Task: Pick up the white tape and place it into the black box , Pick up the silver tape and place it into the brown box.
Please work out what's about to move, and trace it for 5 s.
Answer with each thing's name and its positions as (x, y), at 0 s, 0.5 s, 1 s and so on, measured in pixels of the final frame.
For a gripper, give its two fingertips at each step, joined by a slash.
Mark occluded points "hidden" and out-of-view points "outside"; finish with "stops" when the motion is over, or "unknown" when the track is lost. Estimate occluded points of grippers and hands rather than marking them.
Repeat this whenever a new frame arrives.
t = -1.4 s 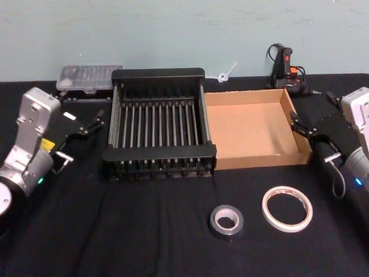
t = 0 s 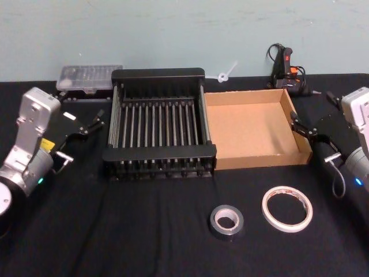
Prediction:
robot's right gripper: (293, 111)/(326, 95) (297, 108)/(331, 91) (308, 116)/(342, 99) (306, 144)/(337, 124) (298, 169)/(326, 149) (294, 186)/(321, 167) (294, 193)/(321, 176) (292, 200)/(318, 183) (291, 204)/(317, 187) stops

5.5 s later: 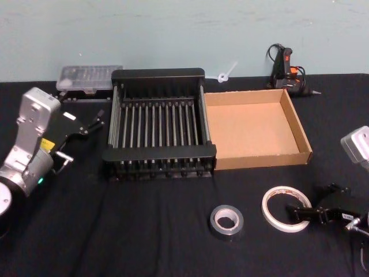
white tape roll: (287, 209) (288, 209) (288, 209) (291, 213) (292, 214) (291, 209) (287, 182) (279, 151) (254, 127) (227, 119) (202, 118)
robot's right gripper: (290, 206)/(316, 189) (292, 204)/(314, 190) (298, 200)/(308, 194) (303, 198)/(306, 196) (303, 198)/(306, 196) (302, 194)/(305, 192) (298, 168)/(301, 166) (291, 137)/(294, 136) (266, 110)/(269, 108) (238, 104)/(241, 102) (213, 102)/(216, 100)

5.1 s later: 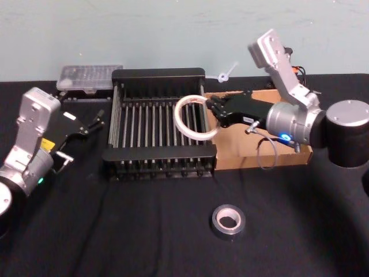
white tape roll: (197, 118) (179, 117) (179, 117) (181, 136) (181, 142) stops
robot's right gripper: (208, 102)/(210, 100) (188, 101)/(191, 99) (189, 101)/(191, 99) (186, 103)/(193, 97) (179, 108)/(198, 93) (177, 110)/(201, 91) (180, 107)/(204, 88) (206, 115)/(229, 95) (224, 149)/(246, 127) (229, 182)/(250, 159) (230, 206)/(248, 181)

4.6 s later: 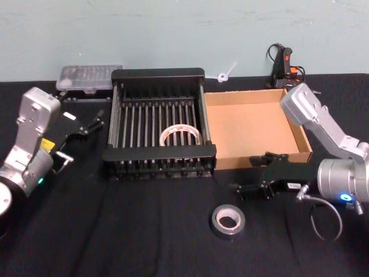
silver tape roll: (228, 222) (228, 222) (228, 222) (228, 222) (228, 222) (228, 222) (228, 222) (229, 222) (230, 221) (228, 216) (221, 200)
robot's right gripper: (230, 187)/(250, 164) (230, 209)/(248, 183) (230, 216)/(248, 191) (229, 222)/(246, 196) (227, 221)/(244, 196) (224, 220)/(242, 195) (223, 220)/(241, 195) (226, 216)/(238, 199) (232, 209)/(235, 204) (232, 209)/(235, 204) (222, 187)/(225, 183)

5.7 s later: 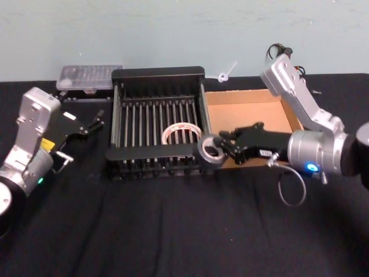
silver tape roll: (211, 151) (204, 132) (204, 116) (214, 106) (237, 110) (240, 117) (239, 126) (239, 132) stops
robot's right gripper: (215, 139)/(219, 135) (209, 119)/(213, 115) (200, 106)/(204, 103) (222, 94)/(226, 91) (244, 103)/(248, 100) (247, 109)/(251, 107) (244, 109)/(252, 105) (237, 111)/(256, 102) (235, 112)/(260, 100) (254, 94)/(284, 80) (276, 110)/(309, 95)

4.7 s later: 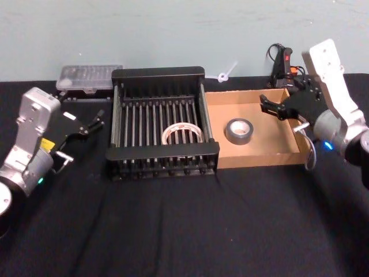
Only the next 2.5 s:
robot's right gripper: (264, 97)/(295, 82) (281, 116)/(314, 101) (282, 120)/(315, 106) stops

